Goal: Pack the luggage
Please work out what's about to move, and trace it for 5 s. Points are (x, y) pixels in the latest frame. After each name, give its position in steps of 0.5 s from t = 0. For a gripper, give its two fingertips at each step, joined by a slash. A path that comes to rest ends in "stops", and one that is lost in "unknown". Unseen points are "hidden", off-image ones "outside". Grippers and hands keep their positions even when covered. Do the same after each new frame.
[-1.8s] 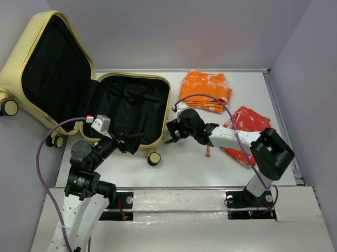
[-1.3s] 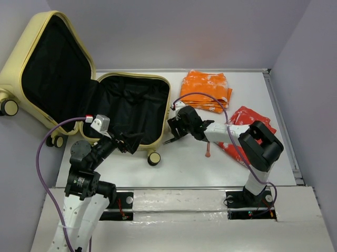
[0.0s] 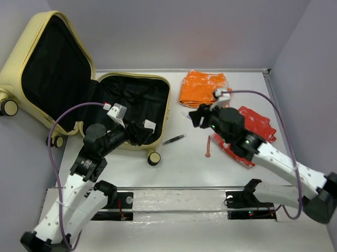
black pen: (174, 139) hidden hidden hidden hidden (138, 96) (125, 118) (128, 128) stops
pink makeup brush: (209, 146) (209, 146) (209, 146) (209, 146) hidden (204, 143) (203, 142) (203, 140) (192, 125) (146, 119) (154, 133)
robot's left gripper: (144, 125)/(153, 129) (175, 139)/(183, 144) (172, 132)/(181, 138) (177, 137)/(180, 139) (180, 134)/(182, 135) (137, 98)/(139, 98) (118, 111)/(126, 109) (115, 109)/(132, 107) (118, 104)/(135, 104) stops
robot's right gripper: (189, 111)/(199, 109) (220, 140)/(227, 141) (214, 145)/(224, 147) (208, 150)/(218, 151) (207, 149)/(214, 150) (200, 142)/(212, 144) (200, 141)/(213, 142) (204, 138)/(205, 138) (189, 118)/(190, 118) (148, 111)/(161, 106) (193, 99)/(201, 97)

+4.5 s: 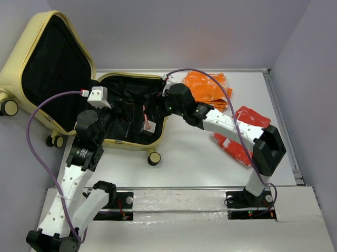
pink makeup brush: (146, 118) (154, 133) (154, 133) (154, 133) (154, 133) (154, 133) (154, 133) (154, 133) hidden hidden hidden
purple toothbrush: hidden (192, 119) (192, 119) (192, 119) (194, 120) (169, 105) (142, 124) hidden (142, 124) stops
robot's left gripper: (115, 103)/(133, 104) (116, 103)/(134, 104) (117, 104)/(135, 105) (118, 104)/(136, 105) (118, 104)/(136, 105) (117, 104)/(135, 104) (123, 105)/(140, 106) (182, 123)/(196, 131) (206, 133)/(221, 141) (216, 130)/(229, 136) (223, 135)/(230, 138)
robot's right gripper: (146, 110)/(159, 106) (190, 97)/(199, 95) (193, 117)/(202, 113) (190, 121)/(196, 118) (193, 122)/(193, 122) (161, 99)/(164, 99) (204, 97)/(217, 100) (262, 130)/(274, 144) (259, 136)/(269, 151) (255, 132)/(264, 146) (254, 130)/(261, 141)

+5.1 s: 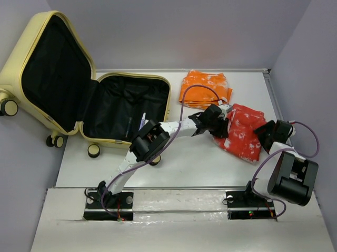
folded red garment: (241, 132) (239, 133) (234, 131) (212, 106) (166, 109) (127, 111) stops
folded orange garment: (205, 91) (205, 91) (205, 91) (205, 91) (205, 91) (205, 91) (206, 91) (207, 92) (217, 105) (227, 118) (228, 121)
robot's left gripper: (225, 135)/(228, 137) (222, 138)/(223, 138) (222, 136)/(223, 137) (199, 111)/(200, 112) (125, 102)/(126, 102) (94, 100)/(110, 91) (128, 116)/(143, 117) (131, 115)/(146, 119) (152, 118)/(166, 123) (191, 119)/(207, 125) (203, 108)/(218, 114)
robot's right gripper: (254, 130)/(260, 141) (250, 136)/(251, 138) (247, 130)/(248, 132) (222, 102)/(224, 103) (152, 85)/(155, 86) (149, 94)/(162, 95) (185, 84)/(195, 86) (188, 98)/(190, 98) (217, 131)/(220, 132) (243, 123)/(255, 135) (244, 127)/(252, 140)

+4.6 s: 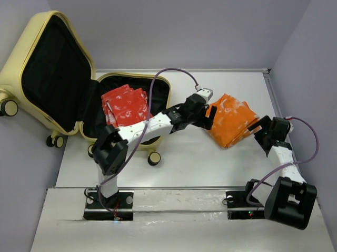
folded orange garment: (229, 121) (228, 121) (228, 121) (224, 123) (221, 127) (209, 113) (174, 104) (130, 111) stops
robot's left gripper: (197, 117)/(213, 123) (203, 105)/(217, 111) (203, 113)/(216, 118) (205, 123)/(208, 124) (202, 129)/(205, 130) (199, 114)/(202, 115) (135, 85)/(138, 85) (92, 106)/(109, 98) (65, 115)/(84, 103) (43, 131)/(60, 115) (34, 120)/(49, 108)
robot's right gripper: (249, 127)/(258, 140) (243, 124)/(251, 138) (243, 119)/(249, 131) (238, 123)/(239, 125) (234, 126)/(235, 127) (231, 108)/(231, 110) (174, 85)/(175, 86) (145, 97)/(158, 100) (172, 95)/(181, 94) (196, 130)/(201, 128) (194, 136)/(200, 134)

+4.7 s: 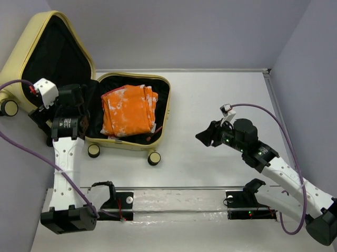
yellow hard-shell suitcase: (84, 90) (95, 92) (106, 94) (117, 97) (128, 107) (128, 107) (131, 108) (135, 109) (152, 121) (165, 125) (172, 123)
robot's left gripper: (39, 126)/(56, 110) (38, 112)/(42, 109) (82, 102)/(82, 102) (113, 109)/(134, 115) (145, 104)/(159, 118) (98, 76)/(98, 76) (75, 85)/(75, 85) (84, 101)/(84, 101) (108, 117)/(108, 117) (121, 133)/(121, 133) (133, 138)/(133, 138)
robot's right gripper: (195, 135)/(201, 133) (194, 137)/(199, 135) (193, 138)/(199, 136) (194, 134)/(200, 133) (200, 129)/(202, 129) (200, 131)/(200, 131) (198, 131)/(198, 131) (199, 129)/(199, 129) (202, 111)/(202, 111) (203, 102)/(203, 102) (215, 77)/(228, 80)

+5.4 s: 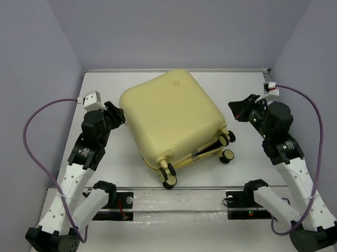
yellow hard-shell suitcase: (174, 122) (174, 122) (174, 122) (173, 121) (173, 121) (168, 121) (162, 118) (169, 114) (176, 113) stops
robot's left gripper: (113, 113)/(122, 109) (112, 64)/(121, 60) (116, 64)/(125, 60) (126, 70)/(134, 66) (132, 78)/(140, 75) (134, 94)/(142, 92) (110, 120)/(118, 118) (122, 140)/(131, 137) (130, 136)/(139, 133) (129, 127)/(133, 126) (142, 145)/(147, 144)
robot's right gripper: (228, 102)/(228, 102) (195, 152)/(195, 152) (200, 151)/(200, 151) (204, 140)/(204, 140) (208, 160)/(208, 160) (209, 148)/(209, 148) (202, 114)/(202, 114) (186, 71)/(200, 72) (196, 125)/(196, 125) (186, 161)/(191, 158) (181, 158)/(185, 155)

